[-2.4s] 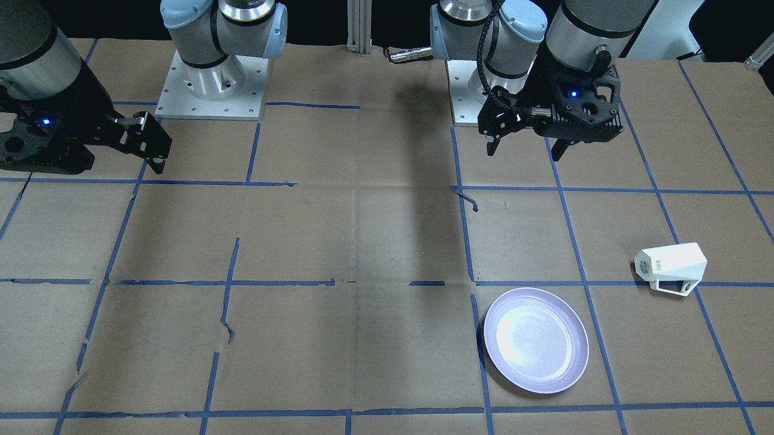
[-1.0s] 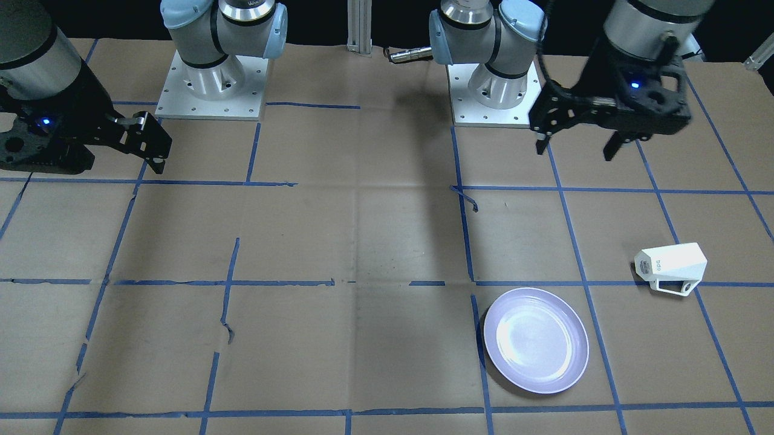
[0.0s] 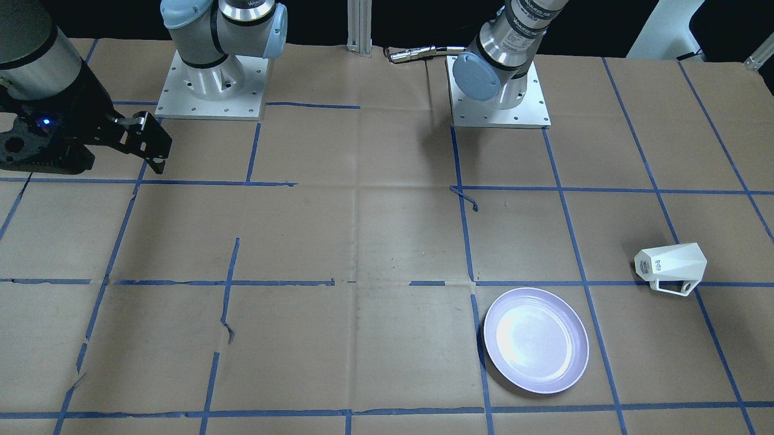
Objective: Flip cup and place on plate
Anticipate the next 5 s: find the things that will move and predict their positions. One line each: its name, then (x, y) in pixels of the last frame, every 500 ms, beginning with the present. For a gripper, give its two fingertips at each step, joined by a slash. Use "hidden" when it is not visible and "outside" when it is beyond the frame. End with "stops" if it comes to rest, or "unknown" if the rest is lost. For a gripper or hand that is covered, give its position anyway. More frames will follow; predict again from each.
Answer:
white faceted cup with handle: (671, 266) (671, 266) (671, 266) (671, 266) (671, 266) (671, 266) (671, 266) (671, 265) (678, 263) (696, 257) (709, 244)
robot's left gripper: outside outside (749, 237)/(739, 225) (708, 242)/(712, 230) (689, 241)/(703, 228) (685, 250)/(701, 235) (682, 255)/(697, 240) (682, 256)/(692, 246) (684, 252)/(685, 251) (707, 244)/(708, 243) (737, 204)/(738, 203)

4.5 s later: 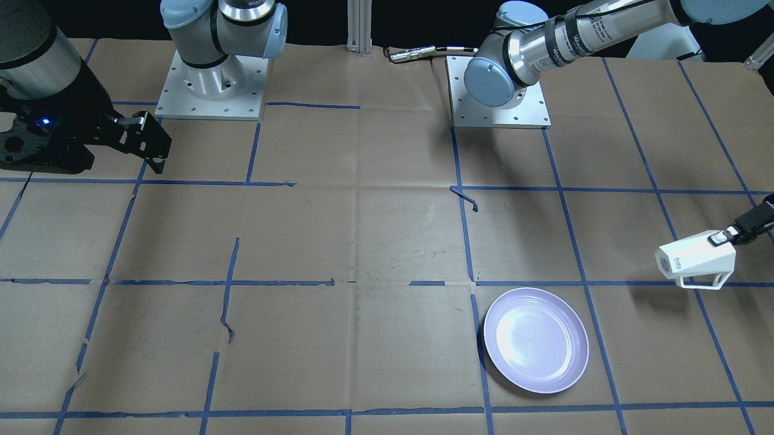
white faceted cup with handle: (697, 257) (709, 244) (711, 231) (698, 225) (637, 242) (576, 259) (560, 277) (554, 295) (549, 313) stops
robot's left gripper: (708, 244)/(709, 243) (737, 204)/(738, 202) (724, 194)/(724, 193) (701, 203)/(699, 202) (638, 215)/(635, 215) (551, 230)/(548, 230) (529, 275)/(527, 274) (542, 302)/(540, 302) (539, 307)/(537, 306) (549, 316)/(521, 312) (574, 310)/(521, 302)

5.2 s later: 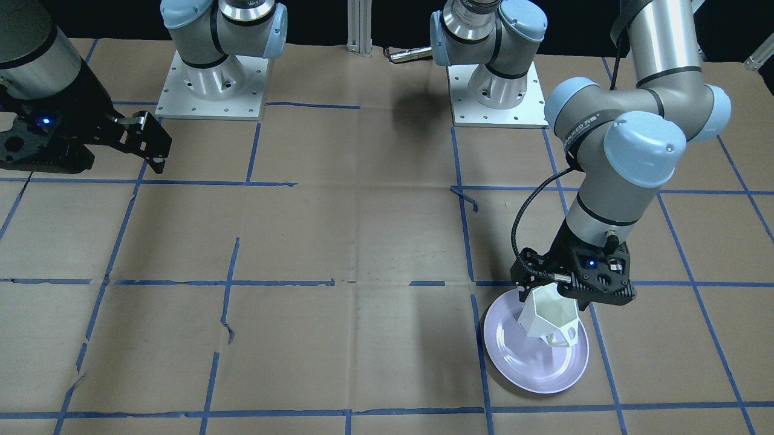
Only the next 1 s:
robot's left gripper: (580, 288)/(525, 280) (570, 212)/(511, 207) (549, 181)/(487, 177)

